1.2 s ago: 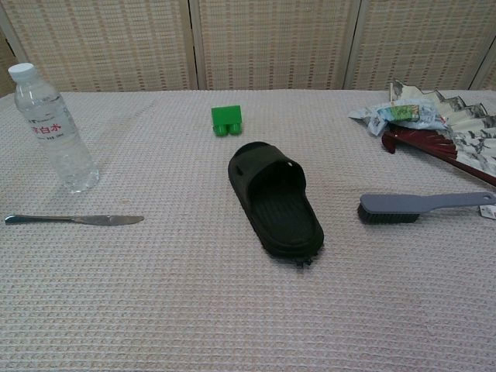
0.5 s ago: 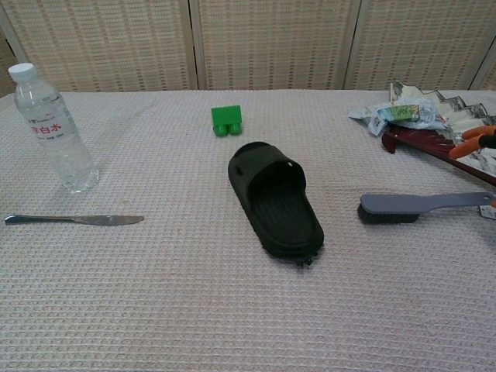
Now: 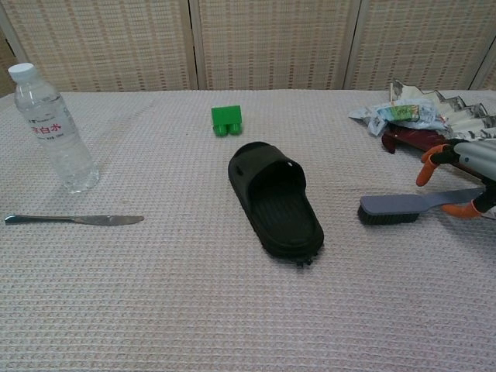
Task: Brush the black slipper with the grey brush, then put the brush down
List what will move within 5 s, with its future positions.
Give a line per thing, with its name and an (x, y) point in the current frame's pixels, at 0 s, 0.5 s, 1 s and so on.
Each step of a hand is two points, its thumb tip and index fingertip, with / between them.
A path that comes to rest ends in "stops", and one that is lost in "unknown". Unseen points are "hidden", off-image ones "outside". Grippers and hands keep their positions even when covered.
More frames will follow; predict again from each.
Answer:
grey brush: (418, 205) (418, 204) (412, 200) (407, 188) (407, 158) (367, 139) (315, 140) (292, 138) (293, 139) (298, 140) (322, 139)
robot hand: (443, 208)/(419, 184) (435, 208)/(421, 192) (427, 203)/(418, 196) (424, 190)/(416, 188) (426, 160)/(418, 158) (385, 139)/(378, 136) (332, 142)/(326, 140) (308, 142)/(302, 140) (309, 143)/(303, 140) (315, 144)/(308, 141) (341, 143)/(333, 139)

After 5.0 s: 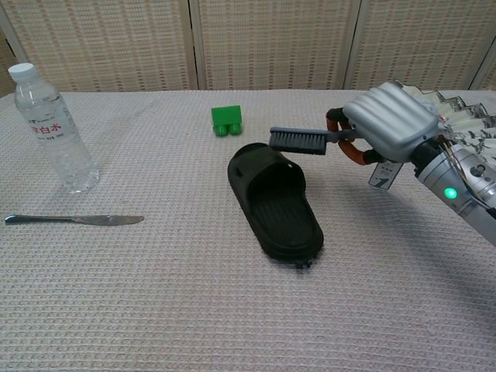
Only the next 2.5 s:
grey brush: (322, 139) (297, 141) (341, 142) (422, 176) (438, 198) (439, 205)
robot hand: (341, 143)/(333, 139) (315, 146)/(308, 142) (361, 148)/(353, 141) (444, 182)/(434, 169) (469, 213)/(433, 171) outside

